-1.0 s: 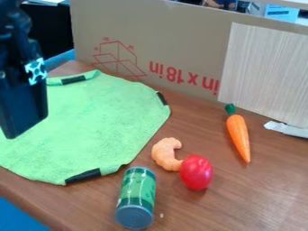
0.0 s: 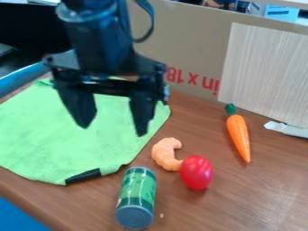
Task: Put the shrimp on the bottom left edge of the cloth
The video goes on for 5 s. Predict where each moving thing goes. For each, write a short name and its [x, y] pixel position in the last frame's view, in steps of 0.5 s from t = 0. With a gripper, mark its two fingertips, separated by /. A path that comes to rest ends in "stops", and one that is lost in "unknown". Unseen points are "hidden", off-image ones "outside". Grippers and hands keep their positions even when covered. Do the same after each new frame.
orange toy shrimp: [167, 154] [167, 154] [167, 154] [167, 154] [167, 154] [167, 154] [167, 151] [166, 147] [164, 123] [159, 101] [146, 93]
black robot gripper: [84, 128]/[141, 136] [121, 131]/[169, 132] [142, 143]/[185, 141] [141, 147]/[181, 145] [141, 154]/[179, 152] [141, 158]/[177, 156] [144, 158]/[177, 154] [145, 154]/[174, 148] [145, 131]/[171, 123] [141, 111]/[165, 101] [130, 103]/[151, 93]

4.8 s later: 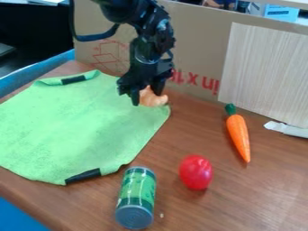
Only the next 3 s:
orange toy shrimp: [152, 95] [136, 91] [96, 95] [46, 97] [11, 102] [7, 114] [16, 126]
black robot gripper: [136, 105]/[157, 95] [120, 101]/[142, 90] [80, 105]/[102, 95] [31, 107]/[54, 97] [0, 111]/[19, 102] [0, 123]/[15, 114] [0, 129]/[26, 118]

